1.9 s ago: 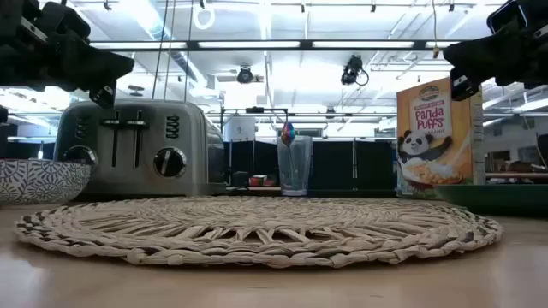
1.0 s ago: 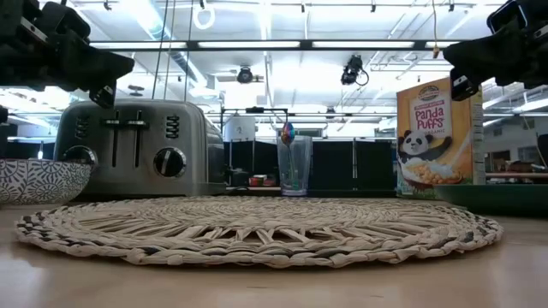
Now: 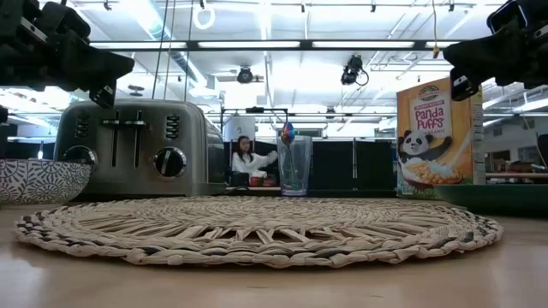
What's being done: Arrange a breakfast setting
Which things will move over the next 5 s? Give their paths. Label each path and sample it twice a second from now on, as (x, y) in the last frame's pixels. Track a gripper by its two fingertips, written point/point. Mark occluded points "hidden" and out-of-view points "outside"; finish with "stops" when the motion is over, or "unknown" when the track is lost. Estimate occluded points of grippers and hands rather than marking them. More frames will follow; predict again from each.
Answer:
robot's left gripper: (135, 66)/(134, 65) (135, 60)/(134, 58) (137, 36)/(136, 35) (155, 24)/(154, 22) (107, 2)/outside (60, 87)/(61, 85) (87, 136)/(100, 130) (83, 122)/(94, 116) (61, 143)/(77, 142) (62, 159)/(81, 161) (57, 183)/(68, 188)
robot's right gripper: (444, 52)/(440, 55) (444, 52)/(440, 55) (444, 52)/(440, 55) (444, 52)/(440, 55) (444, 52)/(440, 55) (436, 22)/(434, 26) (428, 9)/(427, 13) outside outside outside outside

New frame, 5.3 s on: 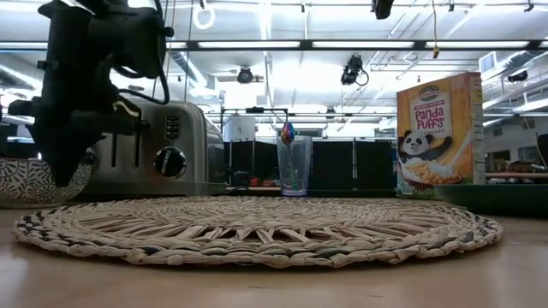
patterned ceramic bowl: (31, 181) (89, 142) (186, 102) (259, 148) (269, 171) (270, 171) (272, 174) stops
robot's left gripper: (59, 183)/(60, 184) (57, 113)/(57, 112) (145, 110)/(142, 110) (217, 170)/(214, 170) (222, 186)/(217, 188) (228, 184)/(223, 186) (235, 175)/(211, 183) (214, 102)/(183, 110) (189, 9)/outside outside (152, 69)/(146, 56)
robot's right gripper: outside outside outside outside outside outside outside outside (311, 7)/(317, 17) (285, 14)/(290, 30) (327, 132)/(331, 132)

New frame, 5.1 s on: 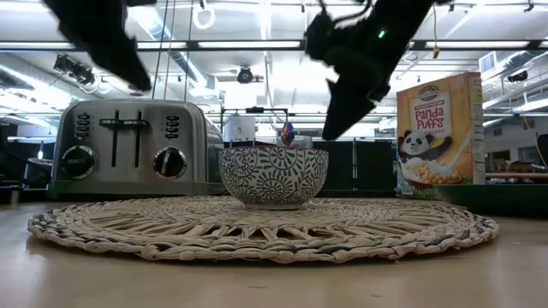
patterned ceramic bowl: (273, 176) (273, 176) (267, 176) (264, 175) (254, 175) (245, 175) (245, 175) (248, 175) (266, 176) (283, 177) (283, 177)
round woven placemat: (263, 226) (263, 226) (252, 230) (245, 232) (234, 232) (223, 231) (223, 231) (227, 230) (251, 224) (274, 218) (274, 218)
robot's left gripper: (152, 95)/(147, 85) (158, 173)/(154, 176) (159, 195)/(154, 201) (168, 200)/(169, 207) (176, 197)/(181, 203) (181, 194)/(187, 200) (177, 145)/(176, 147) (125, 145)/(114, 145) (113, 144)/(102, 143) (143, 129)/(134, 125) (220, 76)/(223, 62)
robot's right gripper: (324, 145)/(329, 144) (310, 165)/(316, 164) (302, 163)/(308, 166) (302, 162)/(307, 166) (307, 158)/(310, 165) (288, 164)/(293, 167) (353, 194)/(350, 196) (337, 210)/(333, 210) (349, 206)/(349, 204) (348, 87)/(353, 90) (388, 73)/(404, 71)

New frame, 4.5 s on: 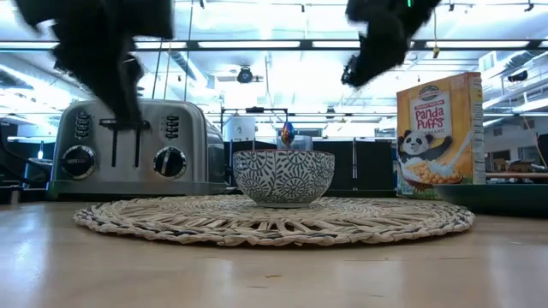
Panda Puffs cereal box: (440, 139) (440, 139) (440, 138) (439, 137) (430, 125) (405, 99) (376, 70) (353, 42) (344, 33) (336, 23) (322, 17)
robot's left gripper: (143, 129)/(134, 125) (220, 76)/(223, 62) (258, 9)/outside outside outside outside (278, 18)/outside (294, 30)/(302, 4) (308, 44)/(315, 18) (312, 35)/(315, 21) (307, 19)/(308, 11)
robot's right gripper: (348, 87)/(353, 90) (388, 73)/(404, 71) (400, 94)/(415, 93) (405, 101)/(408, 101) (403, 87)/(403, 87) (378, 45)/(378, 45) (364, 2)/(364, 2) outside outside outside outside

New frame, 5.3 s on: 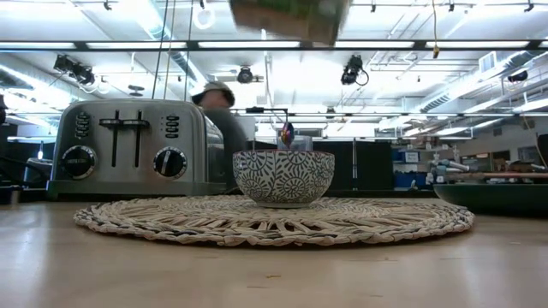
Panda Puffs cereal box: (295, 2) hidden hidden hidden hidden hidden hidden (391, 4) (396, 26) (396, 48) (396, 63)
robot's left gripper: outside outside outside outside outside outside outside (213, 27)/outside (180, 73)/(197, 53) (191, 101)/(214, 85) (191, 98)/(214, 80)
robot's right gripper: outside outside outside outside outside outside outside outside (454, 12)/(431, 43) (453, 35)/(432, 58) (452, 45)/(431, 64)

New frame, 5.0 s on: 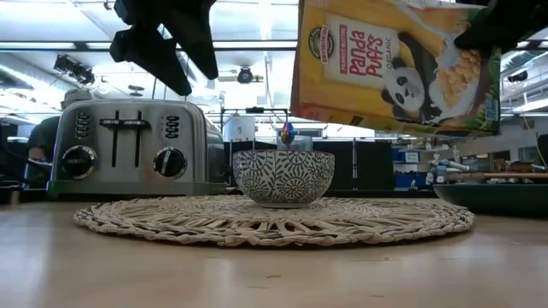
Panda Puffs cereal box: (396, 63) (382, 69) (371, 73) (366, 72) (360, 72) (365, 72) (383, 72) (392, 72) (386, 72) (381, 57) (387, 38)
robot's left gripper: (191, 98)/(214, 80) (194, 97)/(217, 80) (192, 97)/(214, 81) (191, 98)/(213, 82) (191, 98)/(212, 82) (189, 98)/(211, 83) (189, 97)/(211, 81) (205, 85)/(230, 61) (246, 55)/(270, 22) (239, 24)/outside outside
robot's right gripper: (452, 45)/(431, 64) (440, 47)/(418, 62) (422, 42)/(401, 55) (415, 41)/(394, 50) (411, 37)/(388, 46) (413, 38)/(391, 47) (430, 33)/(410, 46) (427, 26)/(407, 45) (418, 19)/(401, 41) (413, 21)/(401, 37) (422, 5)/(411, 23)

